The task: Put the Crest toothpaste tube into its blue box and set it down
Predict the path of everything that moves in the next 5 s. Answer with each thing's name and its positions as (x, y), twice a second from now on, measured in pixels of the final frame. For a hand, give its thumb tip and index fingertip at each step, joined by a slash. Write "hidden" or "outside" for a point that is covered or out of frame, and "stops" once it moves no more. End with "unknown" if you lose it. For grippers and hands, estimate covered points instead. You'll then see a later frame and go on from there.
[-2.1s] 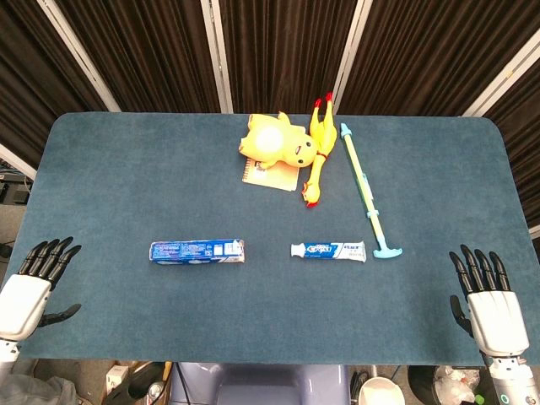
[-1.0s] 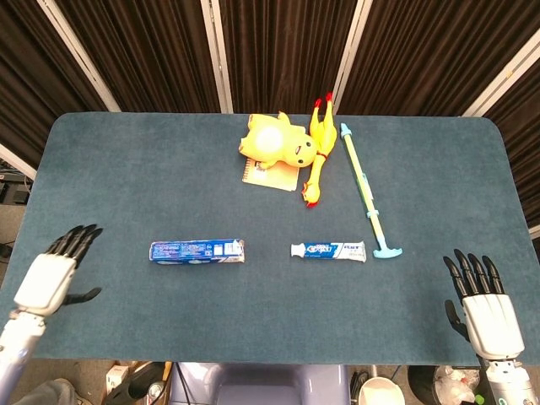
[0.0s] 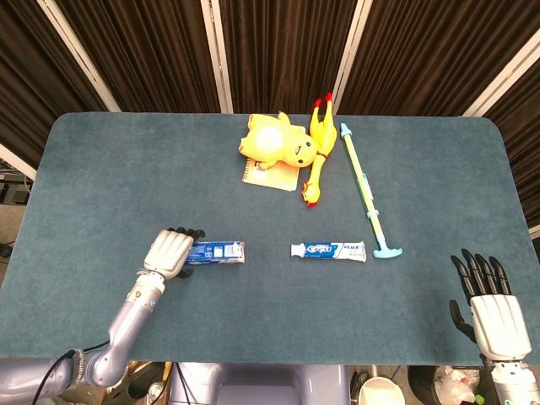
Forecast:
blue toothpaste box: (197, 252) (199, 256) (204, 245) (205, 230) (203, 220) (200, 220) (202, 221) (209, 225) (223, 227) (238, 224) (250, 218)
Crest toothpaste tube: (328, 251) (328, 251) (328, 251) (328, 251) (328, 251) (329, 251) (328, 252) (324, 242) (349, 201) (360, 175) (356, 170)
left robot hand: (192, 271)/(204, 234) (193, 273)/(202, 241) (199, 261)/(208, 230) (201, 244)/(209, 215) (199, 233)/(207, 204) (196, 232)/(205, 204) (198, 234)/(207, 205) (205, 238)/(212, 210) (220, 241)/(222, 212) (236, 238)/(237, 209) (247, 232)/(249, 203)
right robot hand: (452, 300)/(452, 256) (454, 300)/(455, 256) (445, 294)/(443, 250) (405, 279)/(394, 239) (361, 267)/(347, 235) (344, 263)/(334, 240) (345, 261)/(339, 245) (344, 254)/(337, 237) (370, 215)/(365, 195) (389, 187)/(379, 166) (389, 176)/(374, 160)

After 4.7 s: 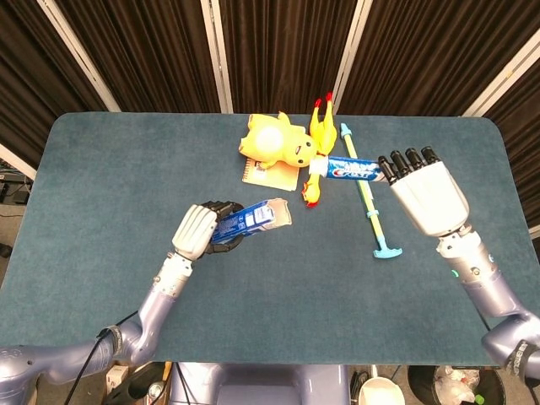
blue toothpaste box: (245, 222) (254, 216) (257, 209) (260, 207) (267, 210) (280, 211) (295, 211) (311, 211) (327, 210) (336, 207) (334, 207)
Crest toothpaste tube: (359, 170) (354, 170) (357, 176) (354, 184) (349, 188) (347, 190) (348, 193) (353, 194) (359, 194) (369, 189) (372, 190)
left robot hand: (242, 235)/(243, 207) (251, 230)/(252, 201) (253, 224)/(255, 194) (256, 222)/(258, 191) (263, 224)/(265, 194) (275, 226)/(278, 195) (290, 227)/(292, 195) (305, 226)/(308, 194) (321, 225)/(325, 192) (330, 223)/(332, 190) (329, 223)/(332, 189)
right robot hand: (394, 181)/(381, 158) (386, 173)/(370, 161) (388, 177)/(370, 167) (382, 184)/(364, 176) (376, 188)/(359, 180) (374, 190)/(357, 181) (375, 193)/(357, 184) (378, 193)/(360, 185) (381, 192)/(360, 184) (389, 190)/(370, 165) (393, 191)/(360, 158)

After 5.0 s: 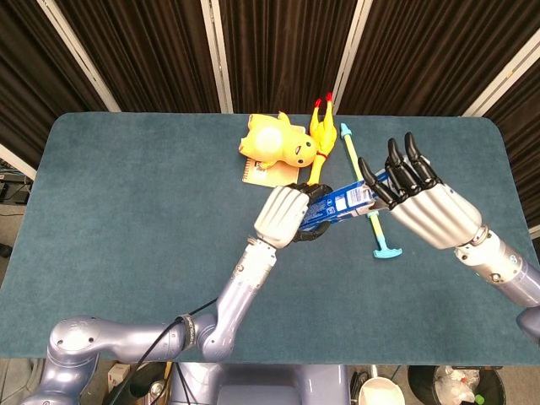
blue toothpaste box: (334, 207) (335, 207) (338, 204) (348, 199) (357, 195) (358, 198) (361, 200) (365, 200) (365, 200) (362, 198) (346, 195)
Crest toothpaste tube: (372, 190) (375, 191) (378, 189) (388, 185) (397, 183) (401, 184) (405, 186) (407, 186) (414, 187) (403, 191) (385, 189)
left robot hand: (329, 223)/(332, 189) (328, 223)/(332, 189) (330, 219)/(333, 186) (338, 216)/(341, 183) (346, 214)/(349, 180) (347, 215)/(352, 180) (349, 218)/(354, 180) (350, 218)/(355, 180) (349, 217)/(354, 178) (345, 215)/(349, 175) (332, 213)/(333, 172)
right robot hand: (393, 191)/(360, 158) (400, 191)/(359, 157) (411, 190)/(370, 155) (426, 188)/(386, 150) (440, 187)/(400, 146) (447, 187)/(405, 146) (451, 187)/(410, 144) (452, 187)/(412, 144) (462, 182)/(423, 138) (469, 180)/(429, 131) (477, 176)/(440, 124)

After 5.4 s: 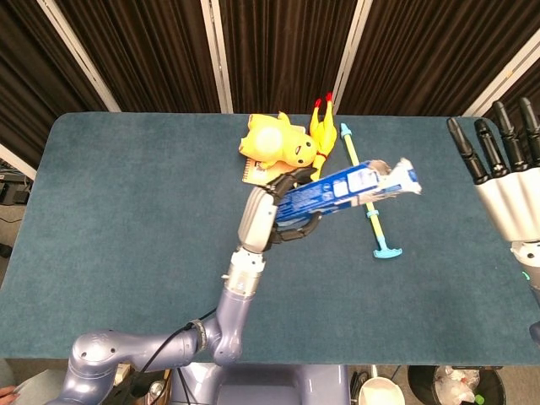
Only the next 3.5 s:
blue toothpaste box: (331, 193) (269, 193) (243, 200) (235, 224) (210, 251) (206, 255) stops
left robot hand: (320, 213)/(317, 170) (266, 214)/(254, 169) (241, 222)/(229, 180) (229, 240)/(229, 208) (203, 265)/(209, 232) (188, 272)/(194, 227) (148, 290)/(153, 236) (111, 311)/(116, 252)
right robot hand: (484, 173)/(450, 118) (490, 173)/(460, 119) (484, 177)/(453, 126) (473, 186)/(441, 136) (451, 199)/(418, 153) (434, 221)/(409, 177) (439, 268)/(434, 222) (460, 311)/(465, 256)

